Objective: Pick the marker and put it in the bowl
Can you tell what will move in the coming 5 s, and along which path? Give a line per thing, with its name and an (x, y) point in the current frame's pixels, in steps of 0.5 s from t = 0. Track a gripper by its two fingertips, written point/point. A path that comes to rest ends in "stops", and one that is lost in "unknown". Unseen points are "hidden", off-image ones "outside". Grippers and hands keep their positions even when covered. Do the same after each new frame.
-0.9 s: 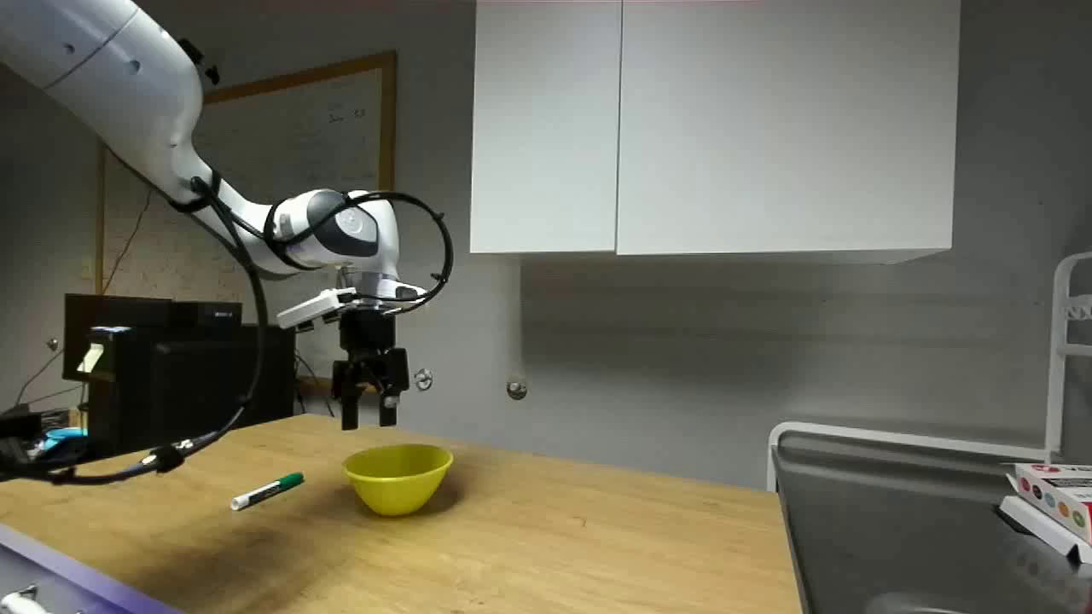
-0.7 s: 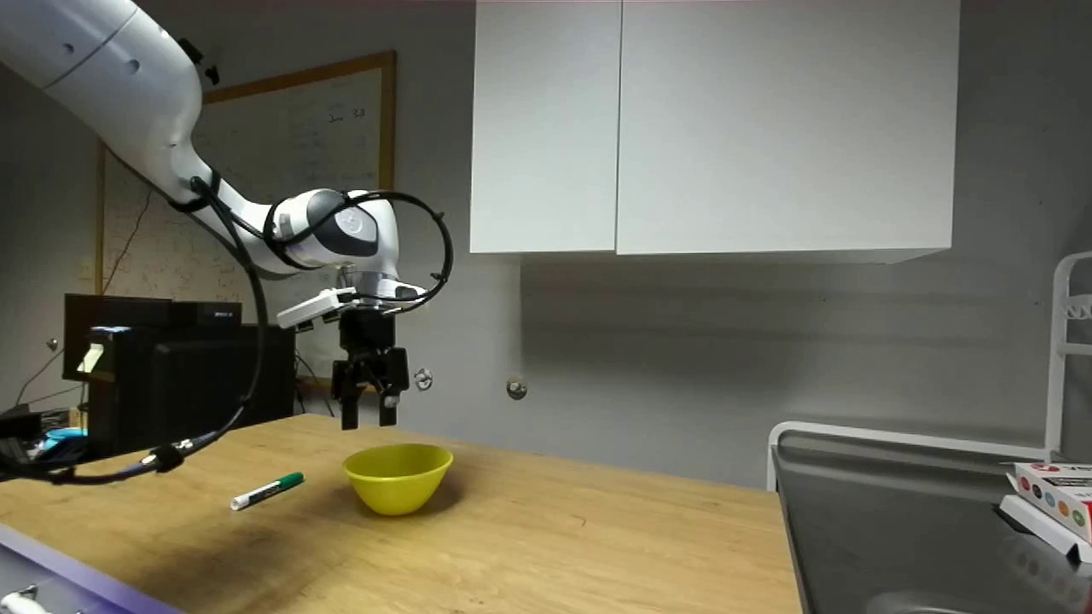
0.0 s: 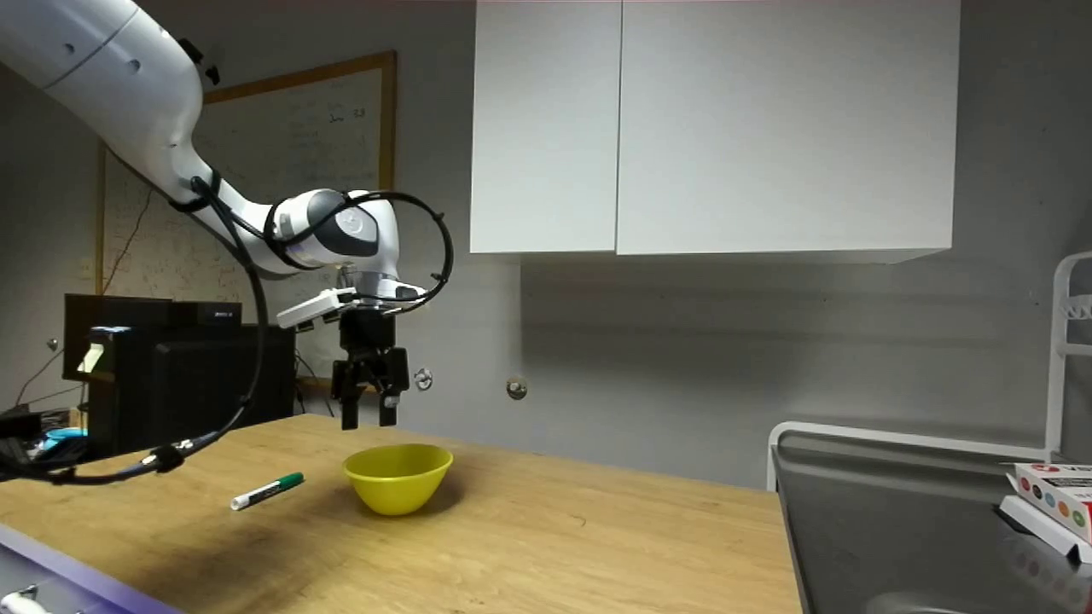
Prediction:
white marker with green cap: (266, 491) (266, 491) (266, 491) (266, 491) (266, 491) (266, 491) (266, 491) (266, 491) (267, 491) (273, 490) (293, 460)
gripper: (386, 426)/(350, 431) (382, 412)/(345, 418) (356, 390)/(317, 401) (342, 416)/(298, 421) (332, 450)/(285, 448) (317, 470)/(268, 468) (297, 466)/(245, 466) (297, 481)/(245, 482) (298, 492)/(253, 493) (289, 487)/(273, 488) (300, 466)/(288, 467)

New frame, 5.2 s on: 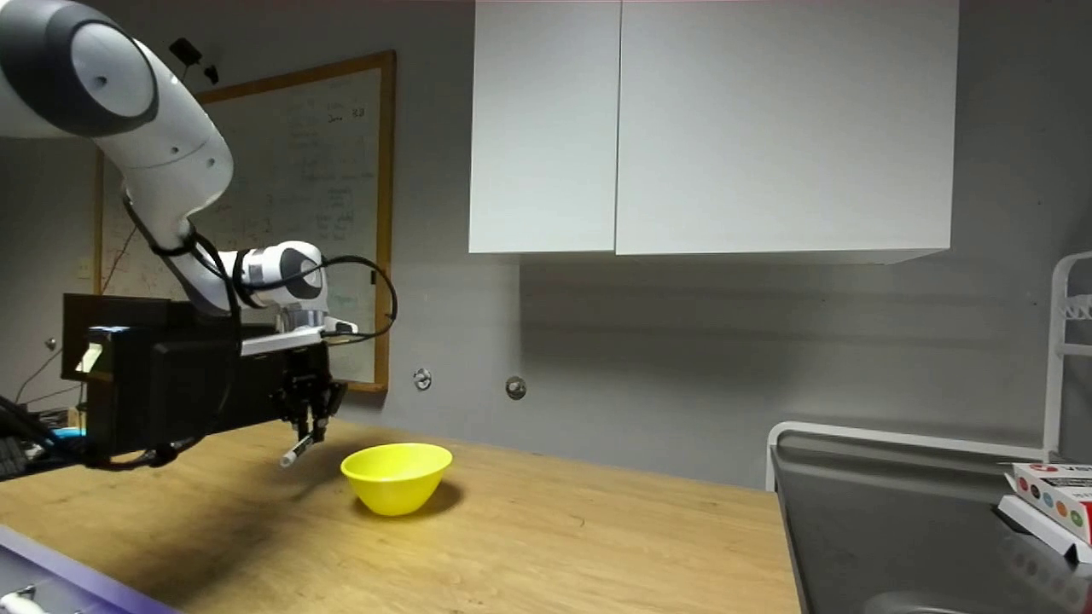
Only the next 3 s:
white marker with green cap: (302, 447) (348, 387) (392, 391) (410, 430) (410, 452) (408, 463) (411, 474)
gripper: (318, 442)/(306, 444) (362, 379)/(352, 382) (410, 384)/(403, 387) (426, 424)/(421, 427) (424, 448)/(422, 449) (417, 458)/(414, 459) (414, 445)/(409, 448)

